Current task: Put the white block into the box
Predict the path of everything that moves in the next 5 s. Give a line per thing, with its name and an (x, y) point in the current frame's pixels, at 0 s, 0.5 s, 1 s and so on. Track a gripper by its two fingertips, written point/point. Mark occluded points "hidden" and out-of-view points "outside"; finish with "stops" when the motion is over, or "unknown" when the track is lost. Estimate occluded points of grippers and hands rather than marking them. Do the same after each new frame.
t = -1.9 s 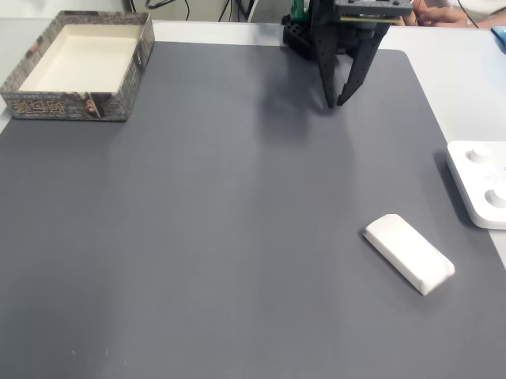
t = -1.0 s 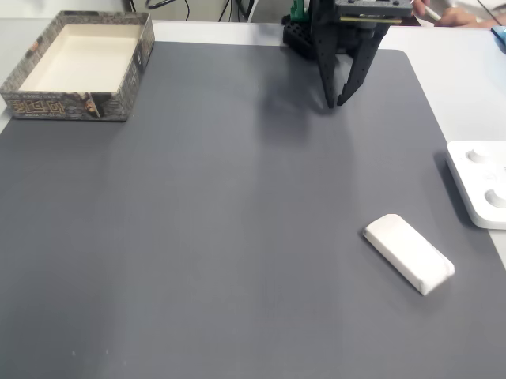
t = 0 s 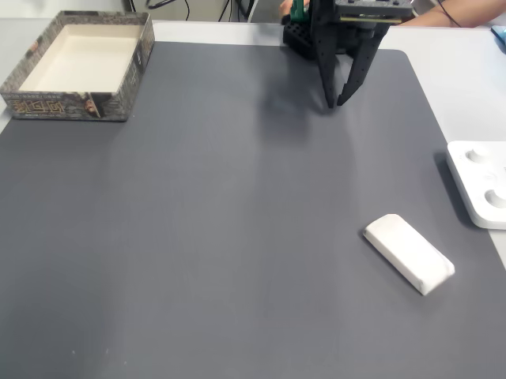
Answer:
black robot gripper: (330, 107)/(339, 105) (334, 107)/(342, 105) (340, 90)/(349, 87) (344, 83)/(353, 80) (355, 96)/(366, 93) (365, 121)/(376, 118) (371, 163)/(382, 160) (386, 200)/(398, 197) (404, 234)/(417, 231) (411, 240)/(424, 236) (415, 235)/(426, 231)

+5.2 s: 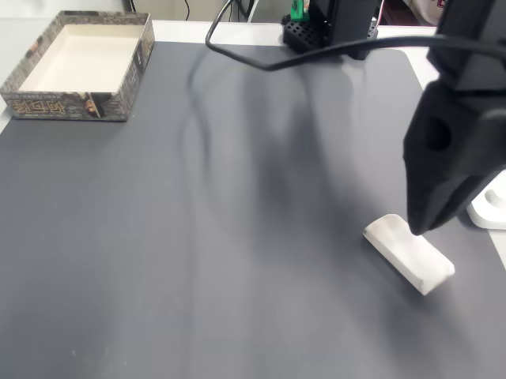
black robot gripper: (416, 234)/(427, 229) (418, 236)/(428, 230) (415, 238)/(429, 228) (404, 238)/(432, 222) (397, 239)/(438, 210) (396, 243)/(443, 203) (387, 249)/(438, 205) (383, 254)/(434, 210) (381, 258)/(432, 215) (378, 263)/(429, 219) (380, 270)/(431, 226)

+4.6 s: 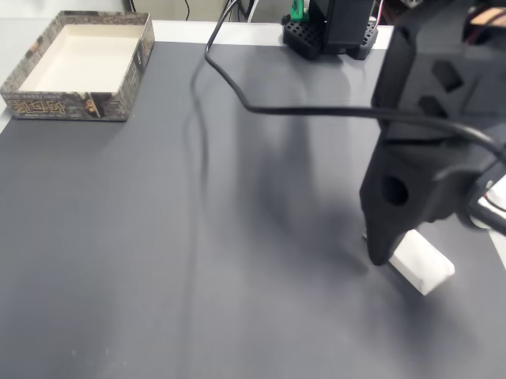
white block: (409, 253) (409, 253) (409, 253) (407, 255) (405, 256) (401, 249) (390, 206) (360, 162) (269, 105) (161, 43) (108, 21)
black robot gripper: (378, 264)/(429, 220) (380, 272)/(432, 228) (383, 276)/(429, 236) (388, 271)/(424, 241) (389, 267)/(422, 241) (386, 260)/(418, 234) (371, 215)/(408, 192) (337, 169)/(379, 149) (244, 105)/(290, 98) (139, 36)/(184, 43) (91, 15)/(129, 25)

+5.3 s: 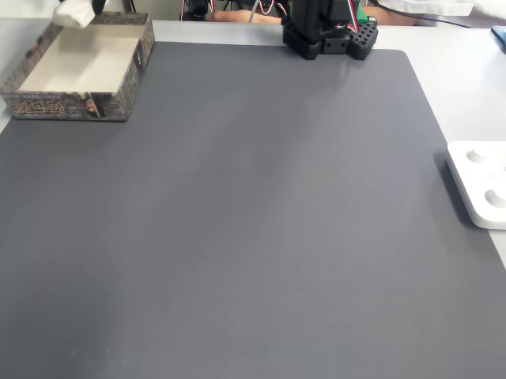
white block: (76, 9) (79, 35) (82, 61) (83, 64) (82, 63) (85, 69) stops
black robot gripper: (62, 3)/(96, 14) (64, 30)/(98, 39) (67, 57)/(100, 64) (69, 60)/(101, 67) (66, 60)/(101, 67) (63, 58)/(113, 63) (55, 32)/(113, 41) outside (156, 5)/(201, 16) outside outside

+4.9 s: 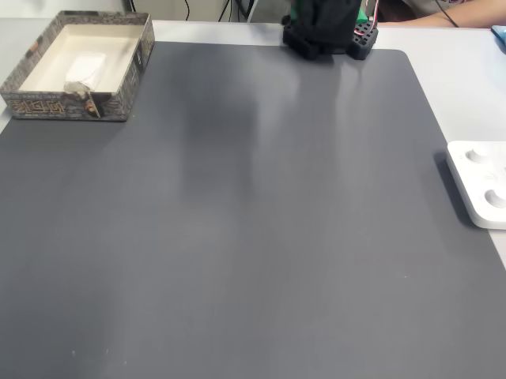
black robot gripper: outside outside outside (345, 93)/(356, 90) (345, 100)/(355, 96) (345, 106)/(354, 103) stops

